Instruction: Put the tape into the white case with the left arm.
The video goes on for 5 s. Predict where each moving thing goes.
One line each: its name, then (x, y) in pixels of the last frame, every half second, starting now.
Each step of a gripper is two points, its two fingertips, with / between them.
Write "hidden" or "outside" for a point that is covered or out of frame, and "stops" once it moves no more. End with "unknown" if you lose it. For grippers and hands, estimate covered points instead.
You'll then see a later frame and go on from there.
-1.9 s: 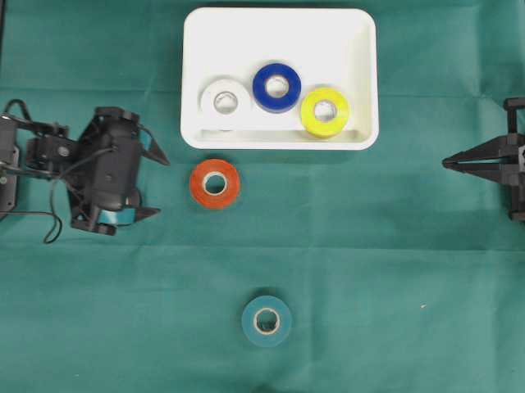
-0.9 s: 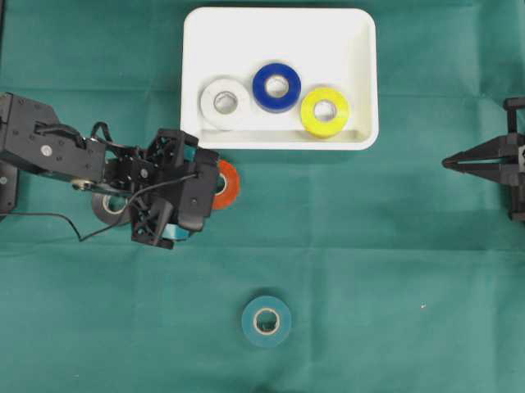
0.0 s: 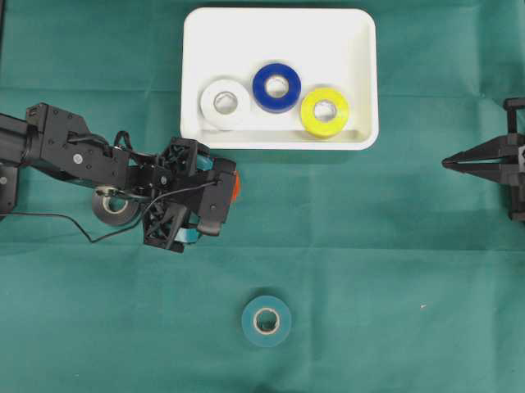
red tape roll: (215, 184) (214, 189) (208, 196) (208, 146) (212, 70) (218, 54) (224, 50) (226, 57) stops
robot's left gripper: (219, 186)/(208, 230) (217, 199)/(214, 212) (209, 209)/(205, 223) (212, 155)/(210, 169) (219, 79)/(221, 92) (227, 50)/(230, 63) (226, 38)/(235, 75) (209, 41)/(220, 87) (163, 64)/(172, 112) (125, 80)/(132, 130) (121, 121)/(118, 172)

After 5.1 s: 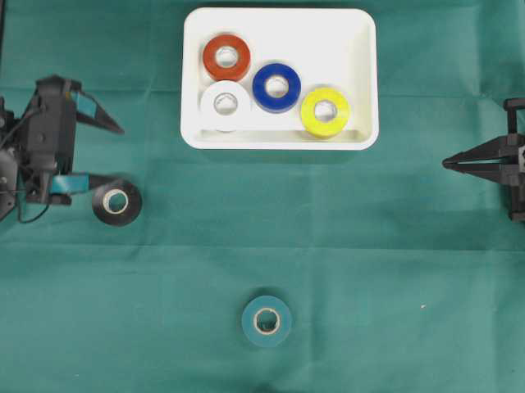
robot's left gripper: (122, 130)/(117, 182) (121, 165)/(108, 216) (116, 167)/(103, 218) (135, 178)/(120, 228) (186, 202)/(170, 251) (252, 247)/(231, 297) (291, 271)/(274, 319) (291, 279)/(274, 325) (287, 281)/(271, 322) (281, 297)/(276, 310) (280, 303)/(274, 317)

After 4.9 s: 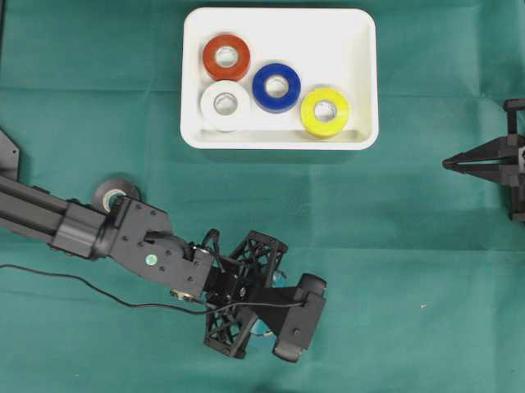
teal tape roll: (265, 324) (271, 276) (275, 178) (276, 116) (276, 65) (276, 52) (273, 47) stops
robot's left gripper: (281, 303)/(276, 316) (285, 258)/(281, 271) (285, 158)/(283, 171) (285, 88)/(286, 101) (281, 33)/(283, 45) (276, 24)/(280, 41) (271, 9)/(282, 59) (259, 43)/(265, 96) (250, 109)/(250, 164) (238, 120)/(236, 175) (191, 134)/(187, 190)

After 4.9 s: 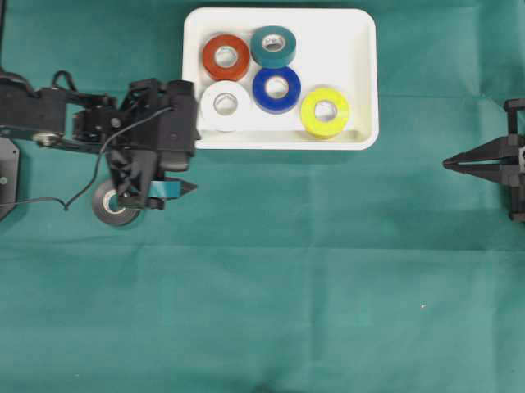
robot's left gripper: (201, 134)/(196, 189) (152, 133)/(147, 189) (102, 138)/(95, 195) (95, 142)/(87, 198) (105, 158)/(93, 211) (115, 161)/(104, 213) (126, 167)/(116, 217) (130, 160)/(123, 208) (132, 160)/(124, 204) (129, 176)/(127, 188) (131, 181)/(129, 194)

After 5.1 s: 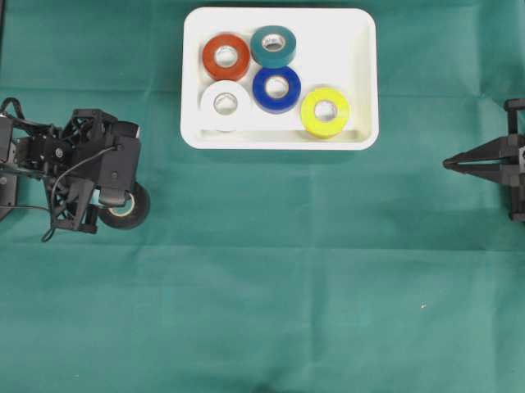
black tape roll: (123, 204) (175, 163) (225, 110) (269, 71) (290, 64) (314, 60) (319, 60) stops
robot's left gripper: (134, 182)/(132, 195) (177, 151)/(176, 164) (229, 86)/(232, 98) (273, 45)/(276, 57) (295, 38)/(297, 51) (307, 28)/(315, 68) (304, 35)/(311, 75) (272, 51)/(277, 93) (218, 82)/(223, 124) (174, 110)/(178, 153) (137, 120)/(138, 164)

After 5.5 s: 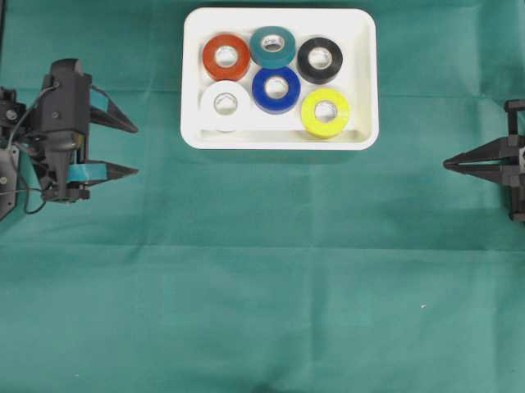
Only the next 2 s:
robot's left gripper: (136, 128)/(135, 173) (101, 128)/(98, 175) (74, 132)/(70, 179) (66, 123)/(62, 173) (68, 129)/(63, 179)

